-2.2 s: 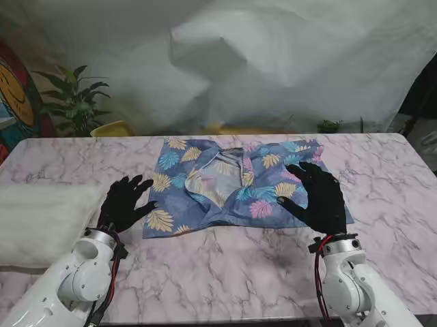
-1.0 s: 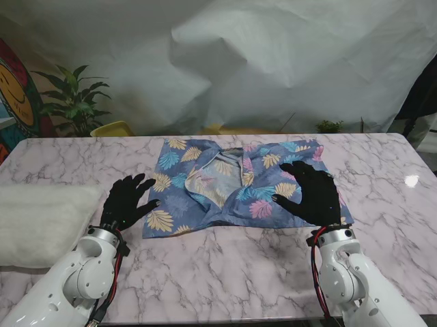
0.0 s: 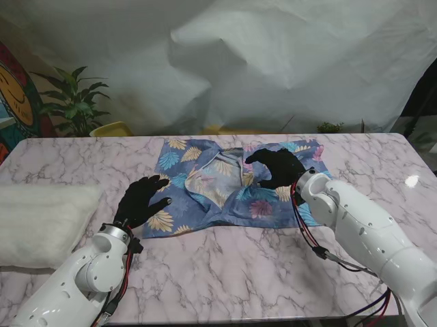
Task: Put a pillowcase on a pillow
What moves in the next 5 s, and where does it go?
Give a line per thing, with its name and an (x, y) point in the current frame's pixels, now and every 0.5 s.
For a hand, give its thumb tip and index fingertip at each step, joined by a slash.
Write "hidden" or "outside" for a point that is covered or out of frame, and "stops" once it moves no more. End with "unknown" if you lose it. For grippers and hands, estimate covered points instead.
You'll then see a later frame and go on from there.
blue leaf-print pillowcase: (244, 187) (244, 187) (244, 187) (246, 187) (247, 187) (247, 188) (247, 190) (247, 193) (248, 194) stops
right hand: (258, 184)/(246, 161) (256, 189)/(236, 174) (249, 195)/(229, 187) (252, 199)/(240, 193) (252, 199)/(245, 194) (252, 198)/(246, 192) (256, 198)/(248, 193) (254, 193)/(242, 188) (254, 195)/(247, 197) (252, 193)/(245, 194) (249, 190)/(241, 188)

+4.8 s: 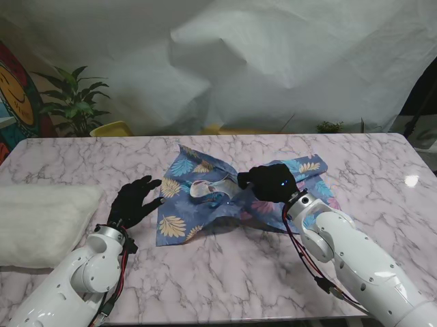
blue leaf-print pillowcase: (247, 195) (245, 200) (247, 202) (248, 201) (248, 202) (248, 204) stops
white pillow: (40, 225) (40, 225) (40, 225) (40, 225) (40, 225) (40, 225) (40, 225) (38, 223) (37, 222) (55, 210) (87, 199)
left hand: (163, 200)/(160, 181) (163, 200)/(160, 181) (163, 199)/(159, 181) (162, 198)/(159, 180) (142, 207)/(139, 185) (118, 219)/(114, 192) (96, 233)/(92, 199) (87, 233)/(89, 201) (77, 232)/(87, 202) (111, 211)/(122, 196) (151, 193)/(159, 180)
right hand: (250, 189)/(242, 186) (249, 191)/(239, 190) (257, 196)/(251, 192) (257, 187)/(250, 184) (257, 187)/(250, 183) (258, 188)/(250, 184) (259, 189)/(251, 184) (261, 191)/(252, 186) stops

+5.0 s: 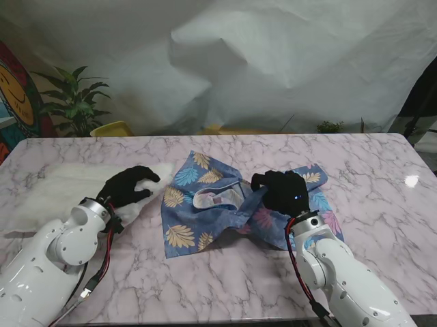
white pillow: (87, 199) (101, 207) (101, 207) (101, 207) (102, 203) (104, 200) (124, 198) (164, 197) (181, 200) (176, 204) (178, 208)
left hand: (151, 193)/(159, 180) (159, 198)/(158, 164) (113, 227)/(115, 187) (116, 235)/(125, 197) (117, 231)/(130, 196) (123, 217)/(128, 198) (147, 187)/(146, 176) (183, 185)/(184, 174) (199, 197)/(202, 187) (190, 210)/(193, 200) (192, 221)/(196, 212)
right hand: (262, 193)/(254, 188) (264, 193)/(255, 188) (263, 193)/(255, 189) (263, 194)/(255, 189) (266, 193)/(258, 188) (266, 191)/(259, 187) (262, 195)/(254, 191) (262, 195)/(254, 191) (264, 194)/(256, 191) (268, 193)/(261, 188) (265, 183)/(257, 180)

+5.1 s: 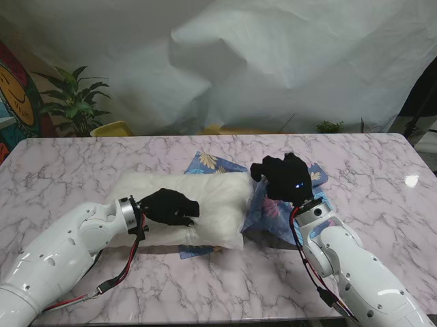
blue leaf-print pillowcase: (254, 205) (254, 206) (256, 207) (256, 207) (256, 207) (257, 208) (259, 207) (260, 205) (262, 204) (265, 205) (269, 206)
white pillow: (178, 209) (179, 210) (176, 206) (177, 204) (178, 206) (191, 214) (193, 209) (194, 204) (195, 200) (195, 199) (199, 203)
left hand: (193, 223)/(197, 215) (194, 221)/(198, 213) (185, 210)/(188, 200) (183, 201)/(186, 190) (188, 205)/(192, 195) (208, 219)/(212, 210) (212, 214)/(215, 204) (217, 208)/(218, 199) (221, 204)/(221, 195) (225, 202)/(225, 193) (231, 210)/(232, 201)
right hand: (264, 181)/(256, 178) (261, 183)/(254, 182) (273, 180)/(266, 179) (272, 180)/(266, 179) (268, 182)/(262, 181) (261, 192)/(254, 191) (260, 204)/(252, 202) (259, 216)/(251, 214) (256, 225)/(247, 224) (249, 231)/(240, 230) (250, 217)/(240, 213)

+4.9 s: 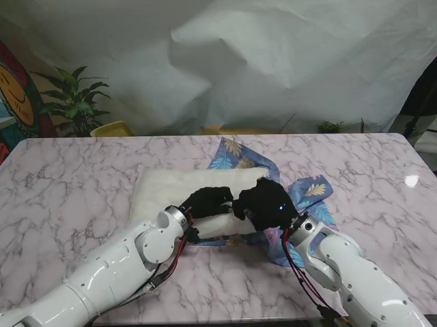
left hand: (231, 209)/(231, 200) (232, 215)/(234, 206) (234, 216)/(235, 206) (234, 217)/(235, 207) (235, 219)/(236, 210) (235, 218)/(236, 208) (236, 216)/(237, 207) (237, 214)/(238, 205) (241, 214)/(242, 205) stops
right hand: (247, 215)/(239, 215) (260, 229)/(242, 202) (253, 196)/(256, 170) (251, 187)/(268, 168) (257, 180)/(277, 170) (250, 179)/(263, 170) (243, 179)/(249, 170) (234, 180)/(236, 171) (223, 181)/(229, 169) (224, 177)/(236, 159) (232, 192)/(248, 170)

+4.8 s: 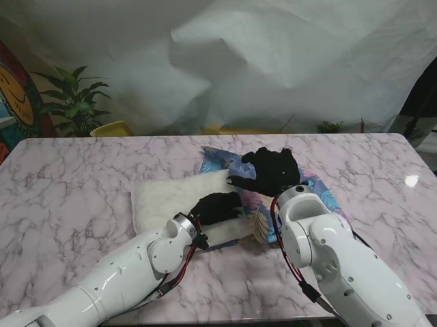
blue leaf-print pillowcase: (273, 200) (276, 201) (277, 201) (276, 200) (276, 199) (277, 199) (277, 199) (277, 198) (277, 197) (270, 190) (275, 189)
white pillow: (201, 208) (201, 207) (201, 206) (202, 206) (203, 209) (203, 213) (203, 213) (209, 208) (209, 203) (207, 195) (212, 195)
left hand: (241, 214)/(241, 205) (241, 209)/(241, 200) (241, 208)/(242, 198) (244, 205)/(244, 195) (235, 207)/(234, 183) (212, 221)/(214, 182) (205, 239)/(208, 200) (206, 224)/(216, 195) (209, 211)/(213, 193) (210, 198)/(207, 182) (217, 199)/(211, 178)
right hand: (227, 180)/(242, 159) (240, 212)/(257, 188) (252, 209)/(258, 189) (248, 194)/(246, 179) (247, 189)/(246, 177) (250, 188)/(253, 177) (251, 188)/(253, 177) (249, 187)/(252, 177) (246, 188)/(248, 177) (245, 189)/(246, 177) (229, 185)/(231, 173)

